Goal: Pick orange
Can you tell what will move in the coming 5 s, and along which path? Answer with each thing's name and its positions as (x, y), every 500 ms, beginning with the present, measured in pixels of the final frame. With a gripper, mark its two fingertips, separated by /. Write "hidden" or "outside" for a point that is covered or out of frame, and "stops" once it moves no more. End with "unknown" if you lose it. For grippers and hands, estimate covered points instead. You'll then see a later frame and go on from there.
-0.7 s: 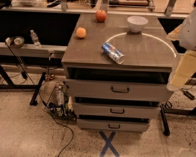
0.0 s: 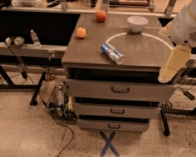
robot gripper: (162, 81)/(160, 32) (143, 65)/(143, 23) (125, 49)/(126, 13) (122, 46)/(126, 11) (110, 40)/(118, 9) (95, 34)/(107, 8) (80, 30)/(96, 8) (77, 35)/(92, 15) (73, 40)/(88, 21) (75, 38)/(87, 23) (77, 33)/(85, 23)

